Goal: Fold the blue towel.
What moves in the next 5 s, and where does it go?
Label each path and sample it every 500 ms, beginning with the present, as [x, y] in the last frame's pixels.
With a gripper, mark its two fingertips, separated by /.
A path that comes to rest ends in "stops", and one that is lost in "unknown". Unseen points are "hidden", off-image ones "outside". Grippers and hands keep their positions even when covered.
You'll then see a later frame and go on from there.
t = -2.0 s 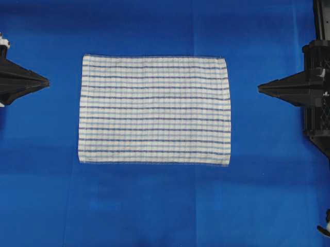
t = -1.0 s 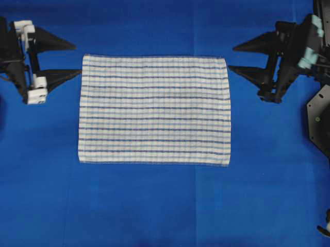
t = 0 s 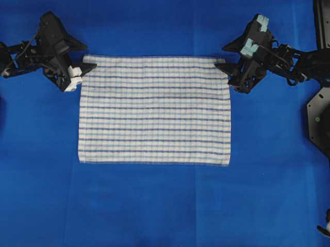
blue-striped white towel: [155, 110] [155, 110] [155, 109] [155, 110] [155, 122] [154, 134] stops
robot's left gripper: [85, 47]/[95, 67] [92, 57]/[94, 60] [94, 60]/[96, 63] [95, 67]/[96, 71] [86, 93]/[87, 97] [81, 120]/[80, 125] [83, 132]/[81, 141] [88, 132]/[82, 160] [87, 88]/[89, 115] [99, 90]/[102, 114] [103, 111]/[103, 115]
robot's right gripper: [215, 66]/[226, 48] [220, 62]/[223, 57] [219, 61]/[221, 58] [219, 68]/[220, 65] [226, 94]/[227, 90] [228, 122]/[229, 118] [226, 141]/[227, 131] [223, 164]/[224, 134] [218, 119]/[225, 92] [214, 116]/[223, 91] [214, 117]/[217, 106]

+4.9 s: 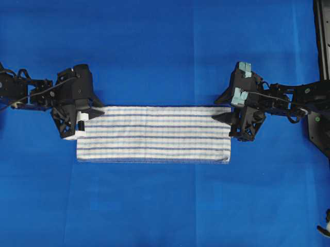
blue-striped white towel: [154, 134] [154, 135] [153, 135] [156, 127] [170, 112] [179, 106] [183, 103] [181, 102] [173, 102] [166, 101] [160, 101]
robot's left gripper: [101, 106]/[102, 115] [102, 113]/[103, 116] [97, 111]/[98, 115] [102, 112]/[102, 115] [144, 135]/[144, 138] [196, 143]/[196, 146] [214, 142]/[215, 145] [184, 147]/[185, 150] [159, 147]/[160, 149] [151, 139]/[160, 162] [121, 139]/[127, 161]
robot's right gripper: [213, 119]/[218, 101] [215, 115]/[215, 113] [215, 112]/[216, 110] [217, 106]/[217, 104] [202, 64]/[203, 62] [189, 36]/[191, 34] [192, 26]/[193, 24] [168, 29]/[169, 27] [158, 30]/[159, 28] [152, 38]/[162, 17] [152, 38]/[165, 10]

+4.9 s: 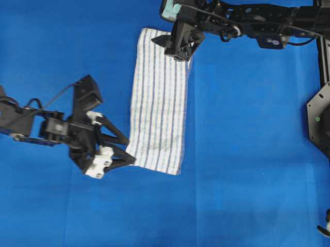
blue-striped white towel: [160, 101] [160, 101] [160, 101] [160, 101] [160, 101] [160, 101] [160, 101] [160, 101] [160, 99] [160, 102] [159, 118]
robot's left gripper: [127, 140]/[134, 162] [113, 109]/[118, 133] [114, 72]/[120, 100] [124, 50]/[132, 77] [131, 12]/[142, 37] [138, 12]/[150, 35] [143, 19]/[152, 36] [147, 32]/[148, 35] [146, 28]/[147, 31] [142, 29]/[144, 32] [144, 73]/[144, 76]
robot's right gripper: [150, 39]/[163, 11] [177, 48]/[189, 20] [199, 63]/[212, 35] [197, 65]/[210, 37] [187, 45]/[202, 21] [179, 46]/[194, 23] [181, 49]/[192, 33] [183, 45]/[185, 41] [180, 39]/[182, 35] [182, 42]/[184, 38] [180, 84]/[182, 80]

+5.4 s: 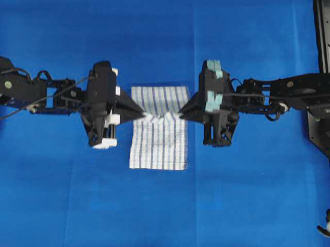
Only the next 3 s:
blue-striped white towel: [159, 128] [159, 132] [158, 135] [158, 136] [159, 140] stops
robot's left gripper: [143, 112]/[143, 115] [139, 142]/[139, 146] [139, 158]/[138, 162] [140, 160]/[139, 164] [136, 142]/[130, 171] [109, 108]/[104, 140] [66, 91]/[62, 123]
robot's right gripper: [180, 116]/[181, 111] [180, 141]/[180, 136] [178, 154]/[178, 149] [178, 162]/[178, 155] [177, 173]/[177, 140] [204, 140]/[204, 104] [243, 130]/[240, 94]

